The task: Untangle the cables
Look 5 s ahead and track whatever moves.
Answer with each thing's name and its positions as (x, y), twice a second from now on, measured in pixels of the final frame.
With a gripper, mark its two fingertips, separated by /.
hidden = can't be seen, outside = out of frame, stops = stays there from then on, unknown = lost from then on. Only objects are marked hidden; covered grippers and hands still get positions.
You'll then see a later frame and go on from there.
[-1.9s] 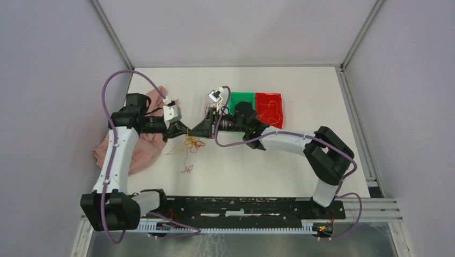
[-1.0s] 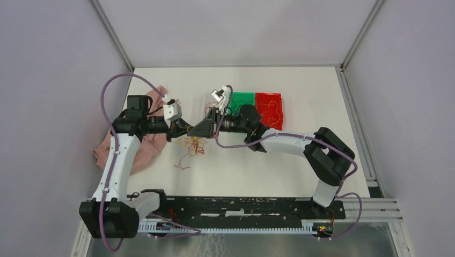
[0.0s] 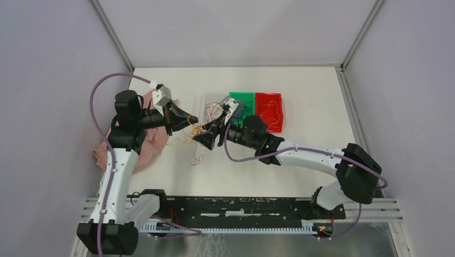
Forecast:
long yellow cable: (193, 131) (192, 133) (193, 135) (194, 134) (194, 134) (195, 134) (197, 142) (200, 150) (200, 140) (198, 138) (204, 147)
red cable: (198, 143) (201, 143) (203, 146) (203, 146) (203, 147) (204, 148) (200, 154) (195, 159) (200, 157) (206, 149) (212, 160)
short yellow cable: (195, 133) (193, 139) (197, 138) (198, 138) (198, 139) (199, 140) (201, 148) (204, 157) (207, 159) (203, 151) (209, 166)
robot's left gripper: (198, 120)/(198, 120) (199, 120)/(199, 120) (199, 120)/(199, 120) (201, 121)/(201, 121) (201, 121)/(201, 121) (202, 121)/(202, 121) (204, 120)/(204, 120) (201, 109)/(201, 109) (194, 91)/(194, 91) (200, 109)/(200, 109) (200, 112)/(200, 112)
robot's right gripper: (194, 136)/(202, 126) (194, 132)/(201, 124) (209, 130)/(217, 122) (196, 128)/(204, 120) (193, 127)/(200, 120) (196, 129)/(202, 121) (187, 128)/(193, 121) (190, 137)/(199, 132) (198, 144)/(207, 139) (216, 113)/(225, 105) (213, 119)/(218, 109)

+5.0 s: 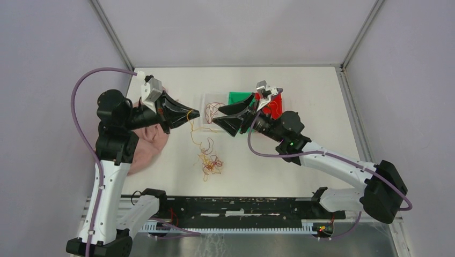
long yellow cable: (204, 147) (200, 146) (198, 141) (194, 125) (188, 108) (178, 93) (168, 81) (172, 76) (173, 85) (169, 92) (173, 89)
red cable: (212, 160) (209, 160) (208, 158) (205, 152) (203, 149) (205, 152) (209, 154) (215, 146) (210, 152) stops
short yellow cable: (209, 166) (203, 167) (203, 163) (201, 154) (199, 151) (203, 153) (208, 152) (213, 146) (204, 153) (201, 156) (201, 156)
robot's left gripper: (200, 112)/(200, 112) (199, 107)/(199, 107) (197, 99)/(197, 99) (194, 87)/(194, 87) (184, 62)/(184, 62) (152, 11)/(152, 11) outside outside outside outside outside
robot's right gripper: (213, 119)/(218, 109) (203, 137)/(205, 122) (190, 138)/(196, 128) (188, 137)/(193, 132) (193, 146)/(197, 142) (198, 150)/(201, 148) (204, 150)/(206, 149) (211, 153)/(220, 148) (202, 143)/(213, 129) (178, 145)/(187, 133) (175, 142)/(178, 139)

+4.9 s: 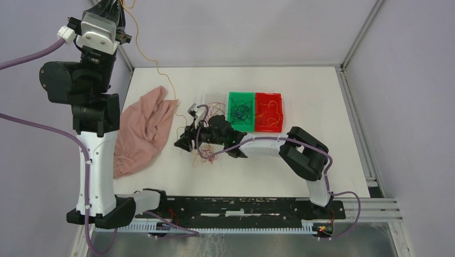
long yellow cable: (173, 89) (173, 89) (194, 111) (209, 137) (211, 140) (210, 142) (210, 145) (209, 149) (209, 153) (210, 156) (208, 151)
robot's left gripper: outside outside (139, 17)/(139, 17) (194, 118)/(195, 120) (196, 131)/(201, 145) (198, 127)/(203, 145) (200, 133)/(203, 142) (201, 137)/(201, 138) (200, 136)/(201, 142) (201, 139)/(201, 139) (203, 134)/(203, 134)
robot's right gripper: (175, 144)/(180, 137) (174, 142)/(177, 139) (189, 137)/(189, 137) (199, 129)/(199, 129) (197, 133)/(197, 133) (192, 136)/(192, 136) (194, 141)/(194, 141) (197, 144)/(197, 144) (197, 145)/(197, 145) (196, 145)/(197, 144) (195, 145)/(199, 138)

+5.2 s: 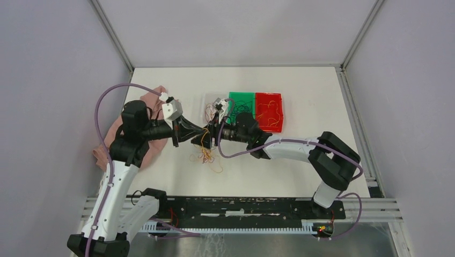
long yellow cable: (207, 149) (205, 134) (209, 108) (199, 96) (196, 90) (198, 87) (207, 87) (246, 102) (268, 108) stops
red cable: (207, 155) (198, 153) (198, 165) (201, 163) stops
short yellow cable: (204, 155) (199, 151) (202, 167) stops
robot's left gripper: (204, 130)/(204, 130) (201, 112)/(201, 112) (190, 73)/(190, 73) (177, 39)/(177, 39) (175, 22)/(175, 22) (171, 20)/(171, 20) (174, 28)/(174, 28) (218, 79)/(218, 79) (258, 84)/(258, 84) (264, 95)/(268, 101) (249, 97)/(255, 111)
robot's right gripper: (191, 141)/(196, 134) (191, 138)/(196, 134) (203, 146)/(209, 143) (214, 116)/(224, 110) (217, 117)/(224, 105) (198, 116)/(206, 102) (198, 115)/(199, 115) (241, 94)/(241, 94) (274, 99)/(275, 99) (285, 102)/(287, 102) (283, 98)/(285, 98)

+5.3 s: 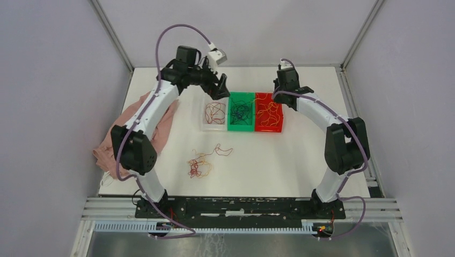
robot's left gripper: (220, 83)/(230, 95) (191, 80)/(204, 93) (177, 88)/(191, 98) (177, 89)/(191, 100) (177, 88)/(191, 99) (176, 87)/(190, 98) (177, 86)/(191, 98) (177, 86)/(191, 97) (177, 86)/(191, 97) (174, 84)/(189, 95) (176, 106)/(188, 119)
robot's right gripper: (277, 98)/(279, 98) (268, 102)/(278, 101) (243, 94)/(255, 89) (246, 98)/(253, 93) (247, 96)/(250, 94) (249, 94)/(249, 94) (265, 97)/(265, 97) (260, 111)/(260, 111) (260, 100)/(264, 99) (269, 102)/(269, 102) (260, 101)/(266, 100)

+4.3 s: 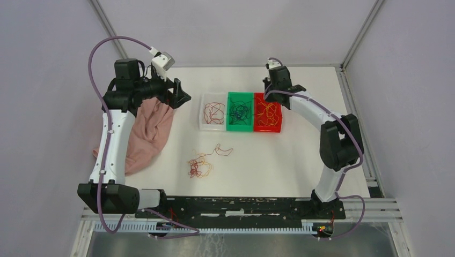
red cable: (202, 162) (202, 162) (202, 162) (201, 162) (199, 162) (198, 151) (197, 148) (196, 152) (194, 148) (196, 141) (198, 135)
short yellow cable: (202, 167) (202, 167) (202, 167) (202, 167) (201, 166) (203, 156) (203, 152) (199, 156) (197, 154) (200, 152) (203, 150)
robot's left gripper: (176, 85)/(190, 97) (174, 92)/(188, 104) (178, 123)/(187, 137) (180, 138)/(186, 153) (181, 136)/(186, 152) (182, 129)/(188, 147) (190, 129)/(195, 146) (197, 138)/(198, 141) (197, 134)/(197, 134) (201, 122)/(201, 122) (201, 118)/(201, 118)
robot's right gripper: (267, 96)/(268, 96) (266, 105)/(268, 105) (233, 116)/(242, 109) (215, 153)/(217, 141) (215, 154)/(216, 145) (208, 137)/(208, 137) (202, 136)/(202, 136) (201, 140)/(201, 140) (203, 139)/(208, 129) (231, 119)/(239, 109) (232, 124)/(236, 110)

